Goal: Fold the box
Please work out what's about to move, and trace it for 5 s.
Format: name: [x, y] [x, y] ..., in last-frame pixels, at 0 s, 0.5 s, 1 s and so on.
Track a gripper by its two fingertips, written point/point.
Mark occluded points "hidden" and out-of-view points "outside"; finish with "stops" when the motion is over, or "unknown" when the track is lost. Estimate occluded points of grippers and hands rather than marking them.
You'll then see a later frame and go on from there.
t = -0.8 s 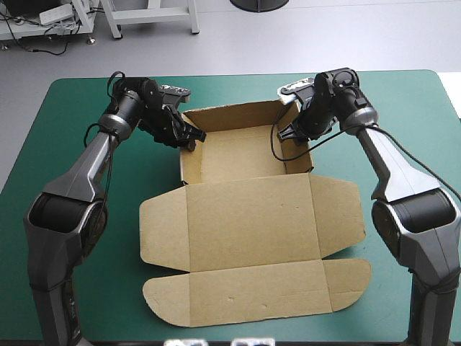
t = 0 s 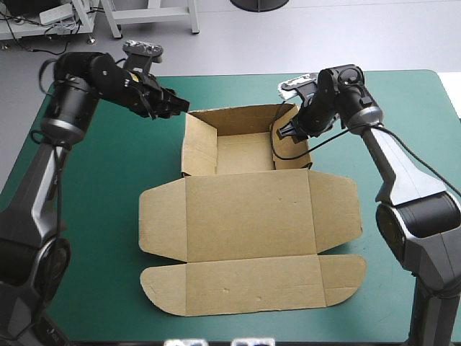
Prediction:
open brown cardboard box: [251, 218] [251, 218] [260, 224] [305, 198] [356, 168] [383, 209] [372, 221] stops
left gripper: [188, 106]/[180, 112] [157, 89]/[153, 103] [136, 119]/[133, 146] [95, 159]/[104, 196] [52, 197]/[74, 242] [53, 221]/[77, 264] [53, 222]/[77, 265] [54, 222]/[78, 266] [60, 221]/[82, 267] [73, 249]/[91, 303] [91, 273]/[105, 327]
right gripper: [279, 135]/[297, 141] [278, 138]/[296, 143] [273, 135]/[292, 141] [317, 108]/[341, 113] [371, 79]/[400, 83] [434, 131]/[456, 143] [418, 159]/[442, 174] [421, 156]/[445, 165] [434, 122]/[460, 118] [413, 214]/[452, 179] [367, 285]/[399, 235]

